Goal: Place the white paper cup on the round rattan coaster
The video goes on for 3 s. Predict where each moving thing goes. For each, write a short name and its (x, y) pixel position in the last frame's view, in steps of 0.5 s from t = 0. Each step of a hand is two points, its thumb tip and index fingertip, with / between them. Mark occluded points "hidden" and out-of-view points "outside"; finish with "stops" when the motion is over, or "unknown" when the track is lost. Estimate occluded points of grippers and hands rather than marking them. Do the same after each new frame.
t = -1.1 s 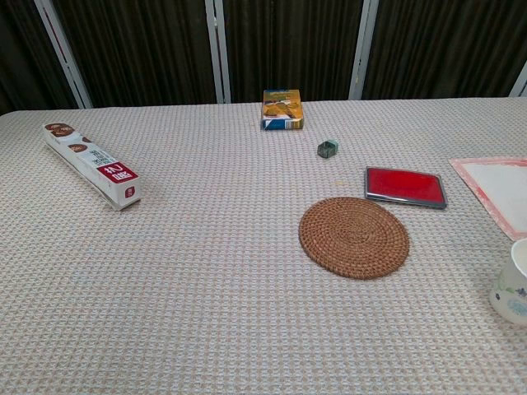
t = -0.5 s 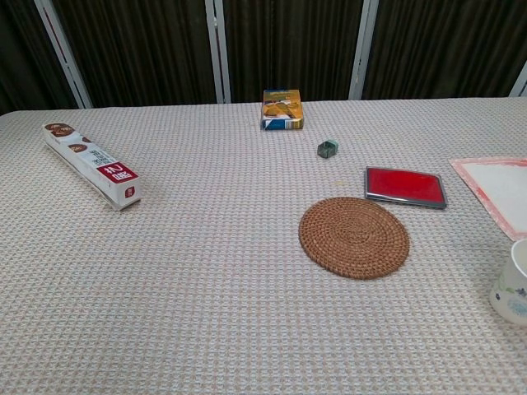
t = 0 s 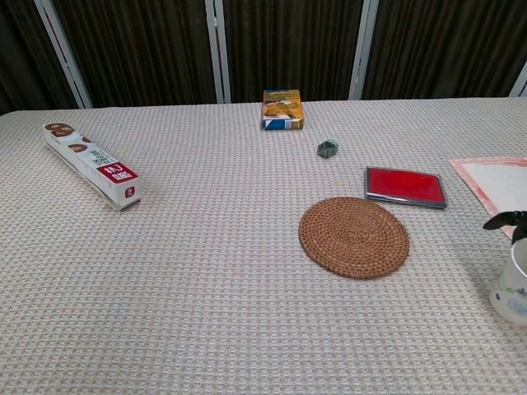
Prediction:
white paper cup: (519, 282) (486, 256) (432, 211) (364, 197) (364, 203) stops
five-fingered robot hand: (525, 300)/(484, 227) (496, 275)/(457, 224) (444, 234)/(399, 182) (370, 213)/(337, 168) (373, 221)/(336, 168) (411, 208)/(359, 121) (525, 132)/(493, 53)

